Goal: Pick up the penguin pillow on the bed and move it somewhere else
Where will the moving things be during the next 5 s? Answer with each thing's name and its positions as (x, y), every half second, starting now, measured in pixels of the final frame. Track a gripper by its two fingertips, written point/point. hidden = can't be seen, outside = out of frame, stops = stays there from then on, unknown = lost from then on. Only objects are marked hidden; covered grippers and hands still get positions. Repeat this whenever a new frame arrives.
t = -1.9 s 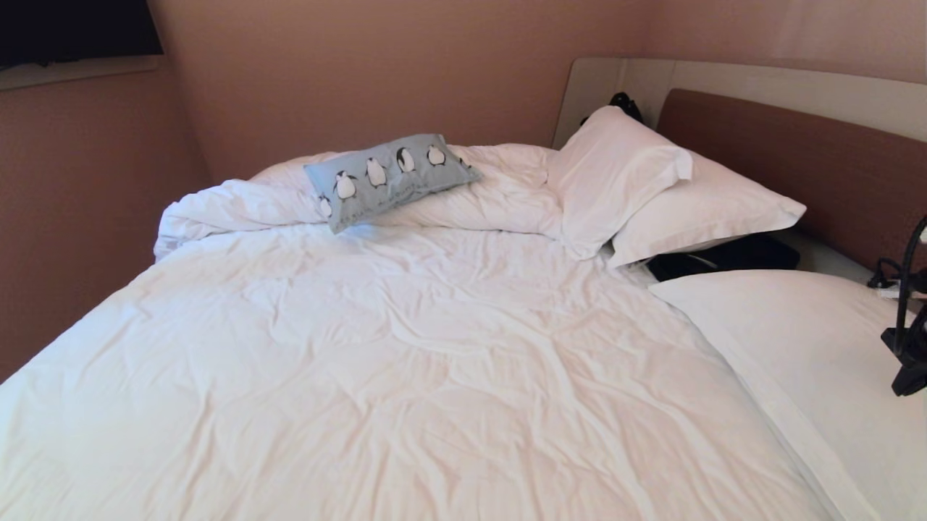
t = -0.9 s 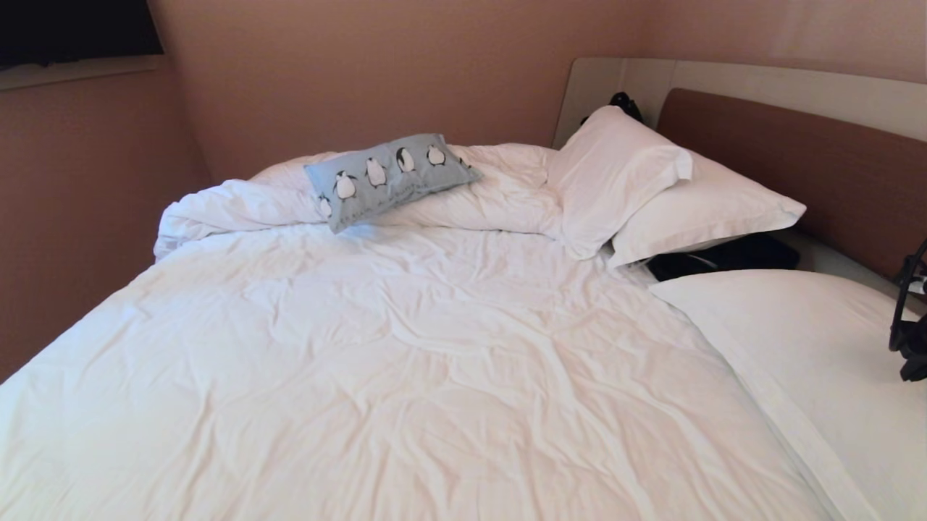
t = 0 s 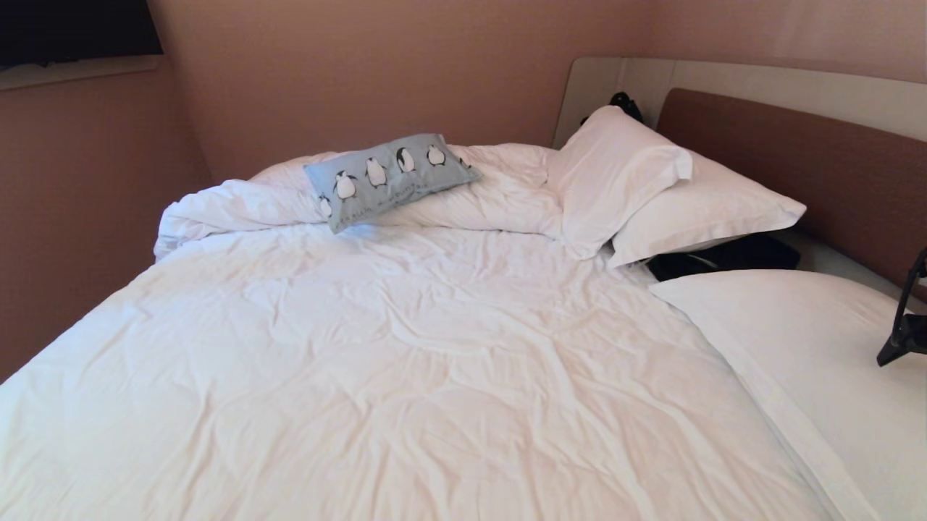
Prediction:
robot's right gripper: (868, 349)/outside (860, 352)/outside (856, 355)/outside (849, 367)/(924, 380) (840, 379)/(913, 392) (838, 387)/(913, 398) (836, 394)/(910, 404) (835, 399)/(909, 408) (834, 404)/(908, 412) stops

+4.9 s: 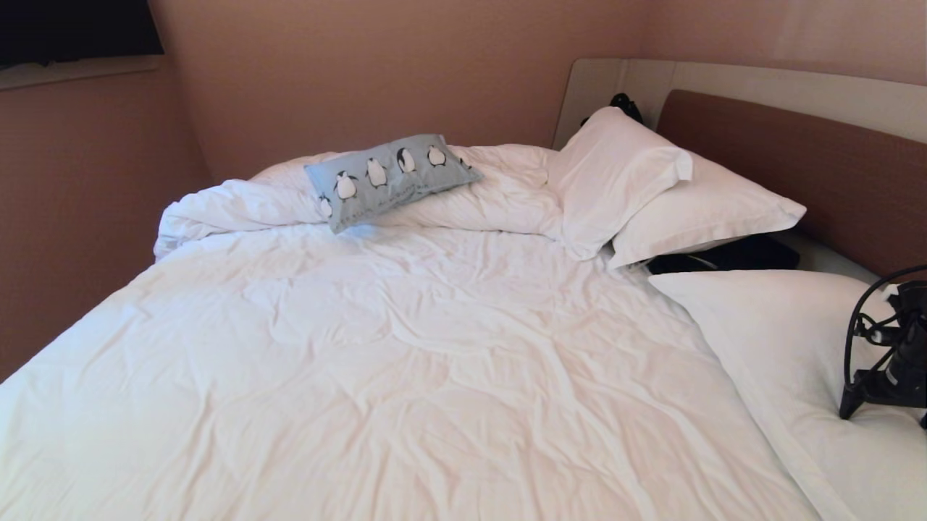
robot's right gripper: (831, 407)/(904, 416) (829, 409)/(903, 417) (828, 410)/(901, 419) (845, 411)/(884, 416) (862, 412)/(868, 412) (868, 405)/(873, 405) (886, 380)/(887, 380) (895, 357)/(896, 357) (900, 348)/(900, 348) (880, 376)/(904, 378) (803, 404)/(857, 393)

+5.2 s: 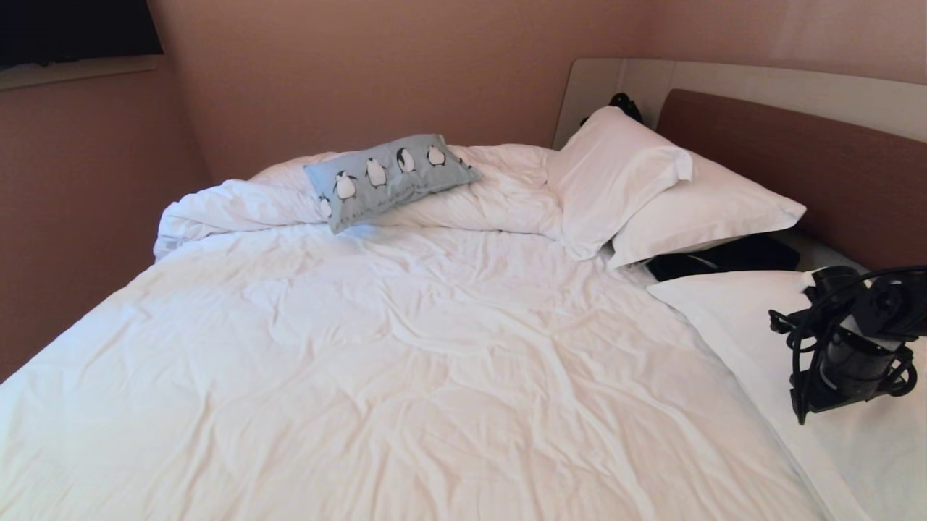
white pillow: (852, 402) (852, 402) (852, 402) (852, 402) (852, 402) (852, 402) (852, 402) (852, 402) (854, 400) (861, 395) (868, 389)
robot's right gripper: (787, 401)/(845, 386) (758, 408)/(818, 384) (751, 414)/(810, 387) (747, 419)/(803, 389) (747, 422)/(801, 392) (747, 426)/(800, 396) (756, 423)/(806, 392) (768, 419)/(818, 389) (789, 412)/(843, 383) (820, 402)/(880, 375) (843, 394)/(907, 370)

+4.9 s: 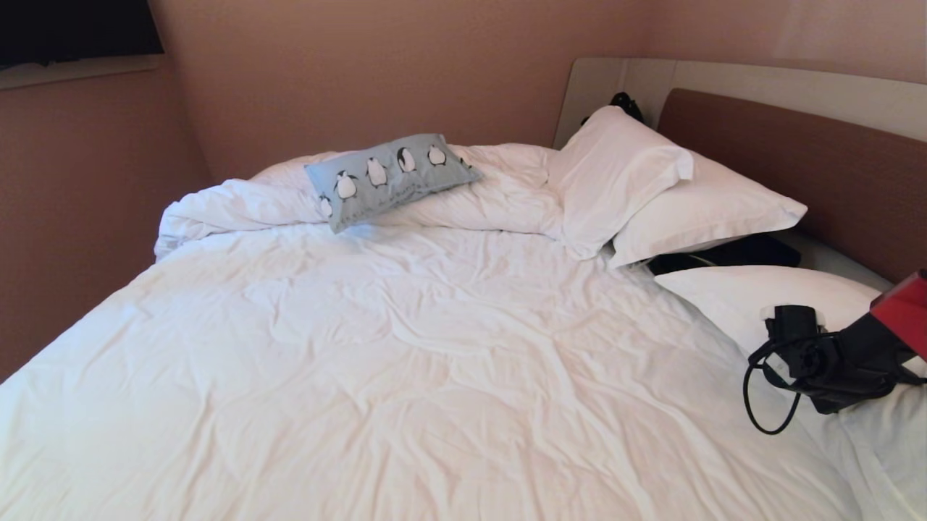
white pillow: (868, 389) (870, 386) (873, 384) (875, 382) (875, 381) (872, 380) (864, 376) (847, 370) (831, 366) (812, 365) (798, 362)
robot's right gripper: (843, 395)/(906, 370) (853, 390)/(904, 372) (871, 379)/(882, 375) (870, 374)/(879, 371) (857, 357)/(866, 355) (837, 339)/(842, 338) (817, 310)/(819, 309) (807, 267)/(808, 267) (787, 271)/(788, 271) (767, 270)/(768, 270) (759, 265)/(760, 266)

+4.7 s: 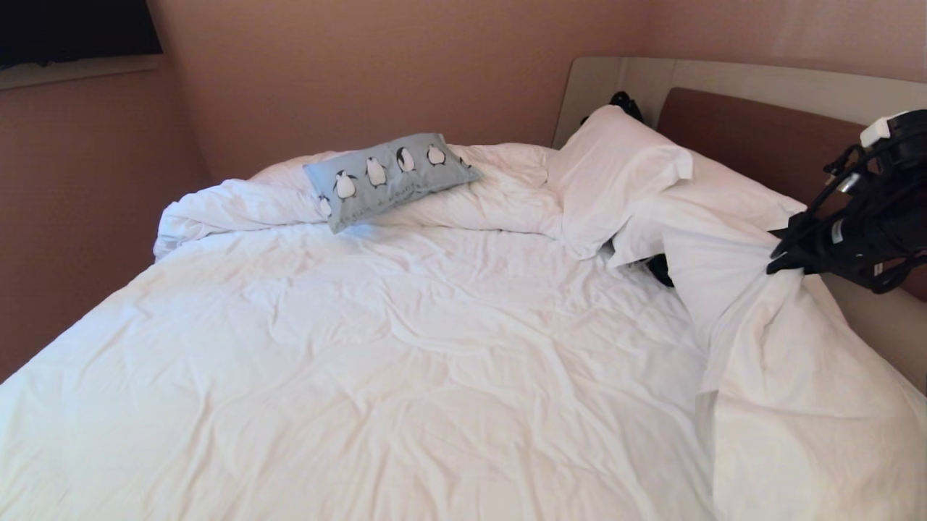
white pillow: (800, 362) (798, 363) (788, 361) (772, 361) (759, 363) (748, 366) (740, 368) (746, 367) (753, 366) (758, 366) (763, 366)
robot's right gripper: (762, 259)/(763, 259) (757, 267)/(758, 267) (758, 247)/(759, 248) (753, 243)/(754, 244) (725, 251)/(725, 251) (718, 255)/(718, 256) (712, 256)/(712, 257) (715, 250)/(715, 251) (728, 242)/(728, 242) stops

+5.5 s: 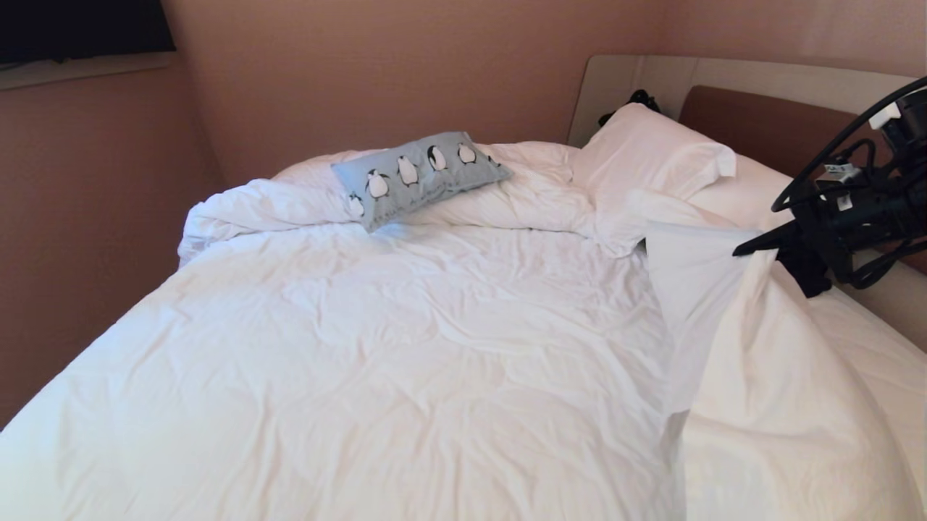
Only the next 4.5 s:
white pillow: (768, 366) (772, 367) (776, 368) (769, 368) (762, 369) (764, 369) (757, 367) (751, 366) (749, 362) (665, 398)
robot's right gripper: (729, 243)/(729, 243) (729, 243)/(729, 243) (729, 243)/(729, 243) (729, 242)/(729, 243) (729, 242)/(729, 242) (730, 242)/(730, 242) (729, 241)/(730, 241) (730, 240)/(730, 240) (729, 230)/(729, 230) (695, 202)/(695, 202)

